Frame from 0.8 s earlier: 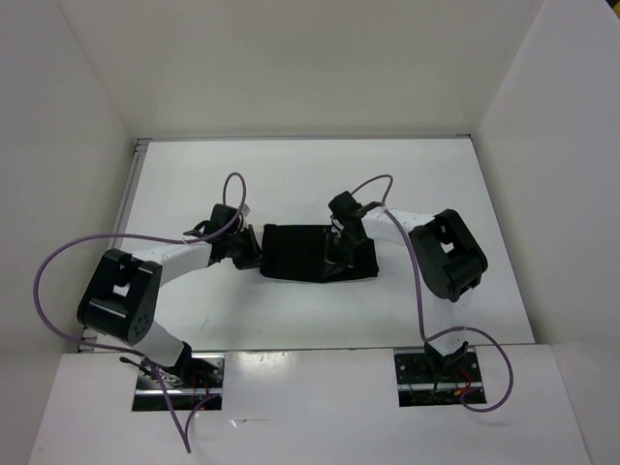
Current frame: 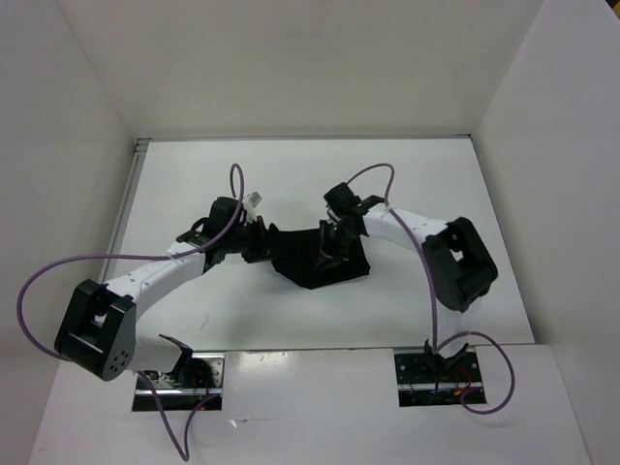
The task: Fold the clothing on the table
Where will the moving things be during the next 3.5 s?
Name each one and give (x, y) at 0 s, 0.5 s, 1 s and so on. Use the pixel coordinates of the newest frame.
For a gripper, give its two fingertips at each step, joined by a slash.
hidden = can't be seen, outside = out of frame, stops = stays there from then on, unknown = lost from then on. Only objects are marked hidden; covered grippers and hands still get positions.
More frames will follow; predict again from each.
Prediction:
robot's left gripper: (284, 255)/(284, 255) (283, 257)/(283, 257) (314, 250)/(314, 250) (341, 266)/(341, 266) (342, 268)/(345, 268) (342, 249)/(358, 246) (300, 231)/(310, 229) (288, 257)/(298, 255)
robot's right gripper: (314, 267)/(318, 268) (352, 258)/(357, 260) (346, 268)/(346, 268) (342, 269)/(342, 269) (342, 270)/(342, 270) (357, 250)/(360, 251) (325, 266)/(325, 266) (358, 273)/(358, 273)

